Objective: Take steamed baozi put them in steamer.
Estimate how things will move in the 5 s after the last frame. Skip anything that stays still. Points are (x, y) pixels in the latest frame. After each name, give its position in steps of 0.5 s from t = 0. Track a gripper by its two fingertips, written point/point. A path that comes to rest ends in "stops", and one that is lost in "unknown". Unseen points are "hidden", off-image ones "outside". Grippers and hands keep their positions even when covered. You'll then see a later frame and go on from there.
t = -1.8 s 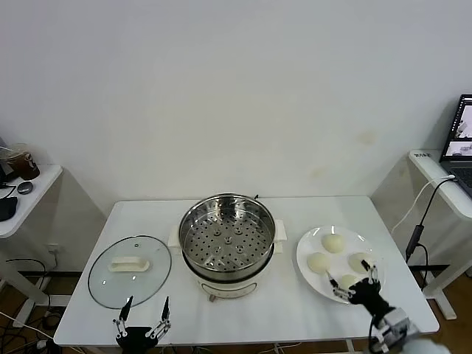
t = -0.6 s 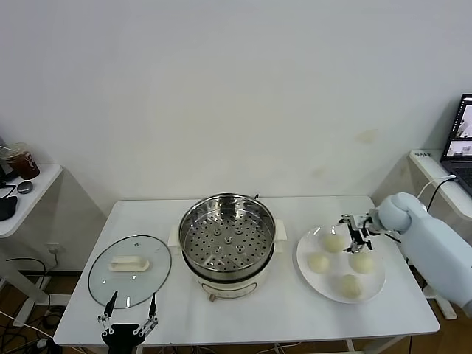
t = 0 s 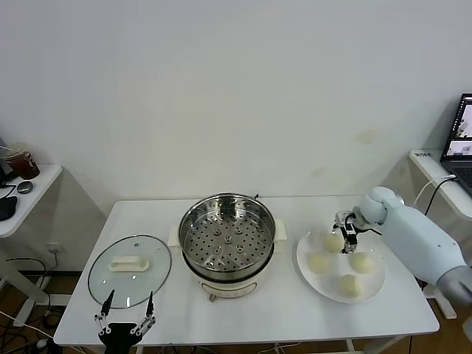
white baozi: (333, 243) (333, 242) (333, 232) (282, 220) (232, 208) (226, 218) stops
robot's left gripper: (113, 289)/(150, 291) (111, 289)/(149, 290) (115, 288)/(152, 290) (109, 282)/(147, 285) (101, 282)/(139, 283) (98, 282)/(137, 283) (97, 282)/(137, 283) (98, 277)/(137, 279) (102, 278)/(141, 281) (97, 280)/(136, 283) (93, 281)/(133, 283)
robot's right gripper: (333, 234)/(339, 254) (332, 237)/(336, 250) (326, 212)/(331, 226) (264, 184)/(275, 198) (217, 211)/(233, 219) (219, 216)/(236, 221) (216, 208)/(242, 217) (269, 193)/(286, 216) (326, 225)/(336, 251) (327, 246)/(336, 271) (317, 252)/(325, 276)

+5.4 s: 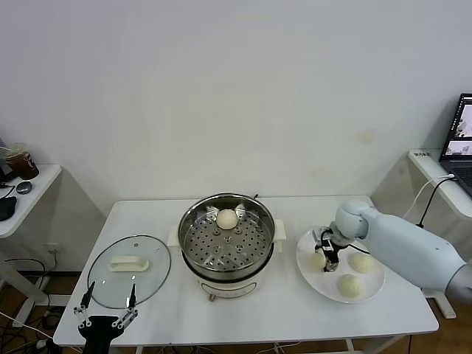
white baozi: (319, 262) (319, 254) (310, 208) (247, 206) (207, 230) (199, 236) stops
robot's left gripper: (93, 281)/(132, 283) (93, 278)/(133, 280) (99, 270)/(139, 273) (96, 266)/(136, 269) (95, 264)/(135, 266) (96, 263)/(135, 265) (95, 263)/(135, 265) (100, 263)/(139, 265) (100, 266)/(139, 268) (99, 268)/(138, 271) (95, 269)/(134, 272)
robot's right gripper: (316, 256)/(322, 273) (321, 243)/(326, 258) (297, 192)/(301, 209) (233, 205)/(236, 222) (202, 229)/(204, 246) (200, 230)/(202, 247) (214, 212)/(218, 238) (295, 214)/(307, 241) (342, 253)/(356, 281) (353, 273)/(366, 301) (349, 275)/(359, 301)

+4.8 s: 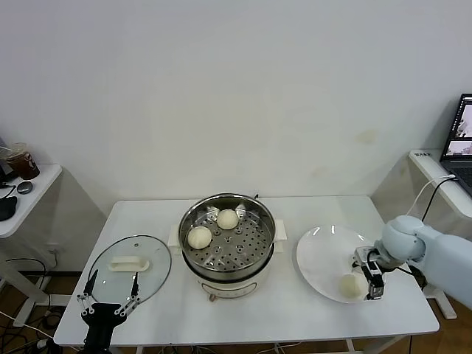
white baozi: (350, 285) (349, 285) (347, 269) (302, 209) (251, 231) (227, 249) (226, 257) stops
robot's left gripper: (96, 269)/(135, 272) (95, 269)/(134, 271) (95, 265)/(134, 267) (94, 262)/(134, 264) (92, 261)/(132, 263) (88, 262)/(129, 263) (88, 261)/(128, 262) (89, 257)/(130, 259) (96, 258)/(135, 261) (93, 262)/(133, 266) (92, 264)/(131, 267)
robot's right gripper: (352, 275)/(363, 303) (349, 279)/(355, 298) (344, 256)/(349, 273) (288, 200)/(296, 218) (228, 227)/(245, 239) (217, 251)/(237, 256) (211, 250)/(240, 255) (255, 199)/(276, 220) (340, 217)/(350, 243) (368, 245)/(376, 271) (364, 251)/(370, 275)

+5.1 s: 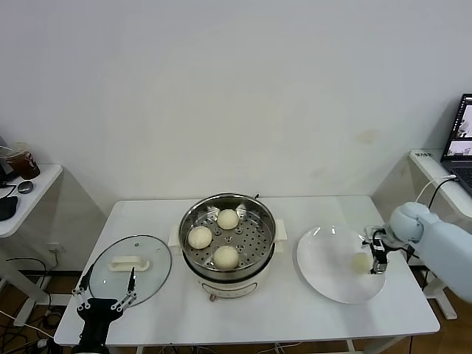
white baozi: (361, 263) (355, 246) (348, 229) (278, 204) (249, 223) (251, 229) (252, 235) stops
robot's left gripper: (91, 264)/(131, 267) (91, 263)/(131, 266) (96, 257)/(136, 260) (97, 252)/(137, 256) (92, 253)/(133, 256) (91, 254)/(132, 257) (91, 253)/(132, 256) (84, 251)/(125, 251) (85, 254)/(126, 253) (85, 255)/(122, 262) (114, 254)/(127, 269)
robot's right gripper: (362, 251)/(368, 276) (359, 256)/(363, 273) (341, 218)/(344, 234) (273, 202)/(276, 218) (252, 220)/(254, 234) (252, 228)/(255, 244) (251, 213)/(254, 239) (253, 189)/(248, 219) (265, 166)/(247, 194) (363, 215)/(331, 226) (417, 258)/(379, 260)

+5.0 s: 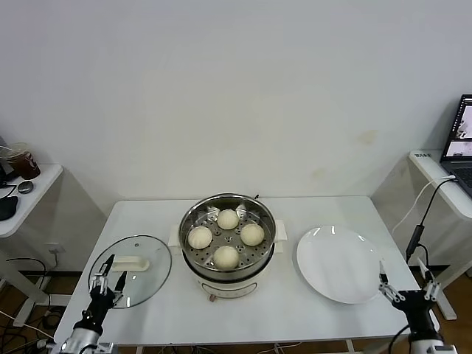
glass lid with cream handle: (130, 271) (130, 271) (130, 271) (130, 270) (130, 260) (130, 245) (129, 230) (190, 223) (223, 225) (229, 229) (228, 231)
robot's left gripper: (114, 254)/(127, 269) (118, 245)/(122, 262) (122, 242)/(124, 259) (126, 240)/(127, 251) (121, 240)/(121, 242) (90, 223)/(92, 225) (117, 197)/(119, 199) (181, 189)/(182, 192) (216, 193)/(217, 195) (225, 199)/(225, 201) (223, 201)/(223, 203)
robot's right gripper: (417, 258)/(379, 260) (419, 273)/(381, 272) (416, 278)/(379, 277) (409, 279)/(372, 278) (400, 281)/(365, 281) (385, 278)/(351, 281) (369, 276)/(337, 279) (354, 276)/(323, 281) (350, 278)/(319, 283) stops

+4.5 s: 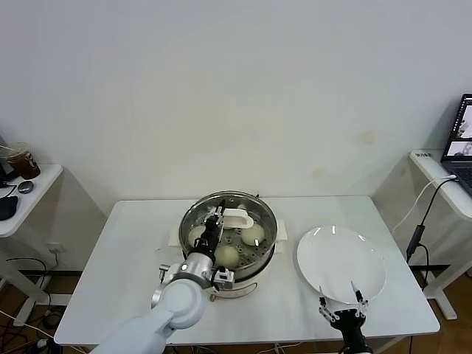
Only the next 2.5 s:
robot's left gripper: (225, 199)/(225, 201) (223, 201)/(223, 203) (222, 202)/(223, 207) (215, 203)/(226, 222) (178, 232)/(211, 250) (133, 285)/(169, 288)
robot's right gripper: (348, 280)/(318, 285) (348, 280)/(317, 286) (346, 281)/(316, 286) (344, 282)/(314, 287) (342, 280)/(312, 286) (328, 288)/(299, 296)

